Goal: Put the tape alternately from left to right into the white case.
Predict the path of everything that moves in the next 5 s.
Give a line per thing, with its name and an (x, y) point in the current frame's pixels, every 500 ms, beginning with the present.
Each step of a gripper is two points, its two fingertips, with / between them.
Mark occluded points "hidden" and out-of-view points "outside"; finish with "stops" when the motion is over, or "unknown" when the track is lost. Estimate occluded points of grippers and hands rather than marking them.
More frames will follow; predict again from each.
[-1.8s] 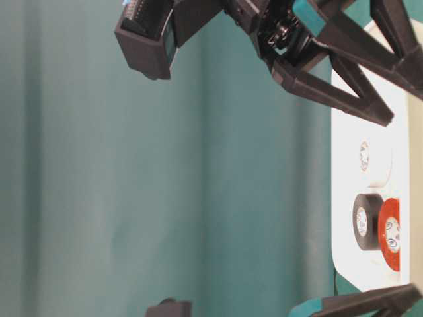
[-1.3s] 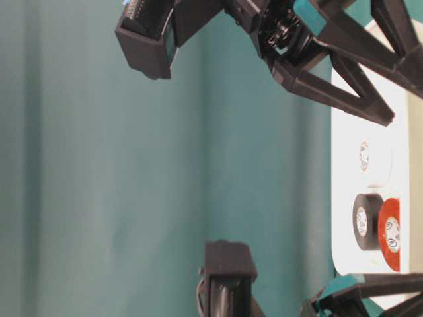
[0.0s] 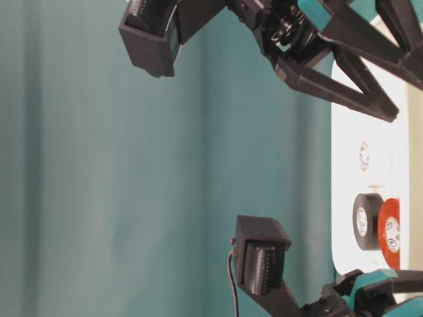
teal tape roll: hidden (422, 256) (397, 251) (373, 246) (357, 229) (355, 195) (353, 160) (371, 155) (383, 153) stops
left gripper: (422, 281)/(422, 291) (422, 276)/(422, 287) (394, 265)/(408, 275) (366, 254)/(393, 263) (349, 232)/(384, 240) (349, 197)/(382, 202) (349, 162)/(379, 164) (361, 157)/(391, 161) (361, 153)/(399, 160) (357, 167)/(402, 184) (365, 196)/(417, 232)

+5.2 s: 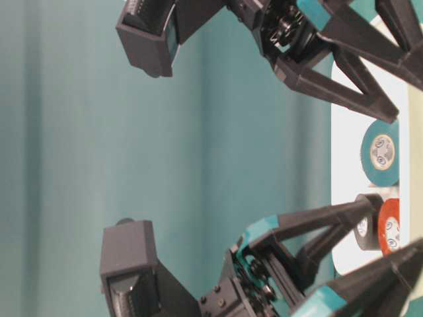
left gripper: (371, 205)/(422, 246) (393, 235)/(422, 281) (415, 265)/(422, 316) stops
right gripper: (395, 118)/(422, 92) (394, 119)/(422, 93) (394, 120)/(422, 94) (396, 120)/(422, 92) (400, 125)/(422, 96) (406, 130)/(422, 102) (414, 108)/(422, 80) (422, 37)/(422, 6) outside outside outside

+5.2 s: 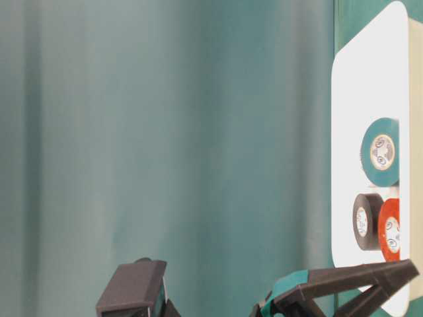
blue tape roll: hidden hidden hidden (411, 8) (334, 60) (321, 85) (335, 93) (344, 97) (353, 96) (370, 95) (370, 95)
right gripper: outside outside outside (387, 7)/(403, 0) (307, 63)/(325, 64) (301, 85)/(315, 87) (319, 94)/(331, 94) (331, 99)/(341, 97) (336, 100)/(345, 97) (336, 107)/(342, 102) (317, 104)/(328, 99)

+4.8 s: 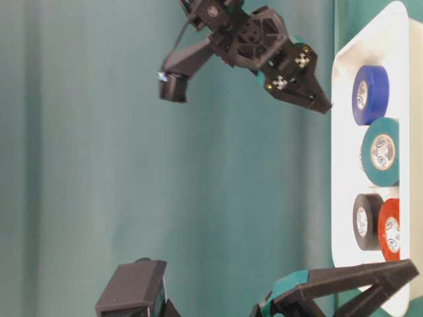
yellow tape roll: hidden hidden hidden hidden hidden hidden hidden hidden hidden (401, 143) (365, 131)
left gripper: (417, 267)/(422, 316) (412, 262)/(422, 316) (409, 259)/(422, 311) (420, 248)/(422, 297) (422, 203)/(422, 236) (422, 183)/(422, 208) (422, 173)/(422, 192) (422, 175)/(422, 185) (422, 172)/(422, 180) (397, 145)/(422, 153) (359, 134)/(396, 139)
right gripper: (325, 112)/(331, 106) (306, 93)/(323, 89) (313, 74)/(335, 64) (317, 69)/(341, 57) (324, 64)/(348, 50) (326, 63)/(351, 49) (326, 63)/(351, 48) (327, 63)/(352, 48) (327, 63)/(352, 48) (327, 62)/(352, 47) (321, 52)/(344, 30)

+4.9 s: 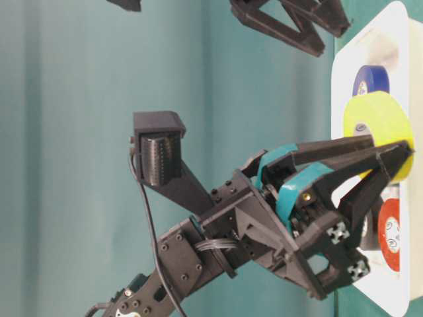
teal tape roll: hidden (383, 153) (383, 153) (383, 153) (391, 154) stops
yellow tape roll: (379, 137) (313, 108) (336, 79) (375, 79) (393, 79) stops
left gripper: (373, 141)/(412, 147) (309, 110)/(340, 110) (332, 79)/(362, 77) (359, 79)/(387, 79) (353, 83)/(391, 83) (371, 113)/(413, 132) (392, 160)/(422, 202) (401, 204)/(422, 242) (410, 241)/(422, 274) (382, 270)/(406, 298) (342, 298)/(372, 314)
right gripper: (321, 53)/(345, 32) (319, 48)/(342, 24) (319, 48)/(342, 24) (319, 48)/(342, 24) (319, 48)/(342, 24) (320, 47)/(343, 24) (324, 43)/(348, 19) (331, 38)/(357, 12) (336, 34)/(361, 9) (319, 28)/(340, 3) outside

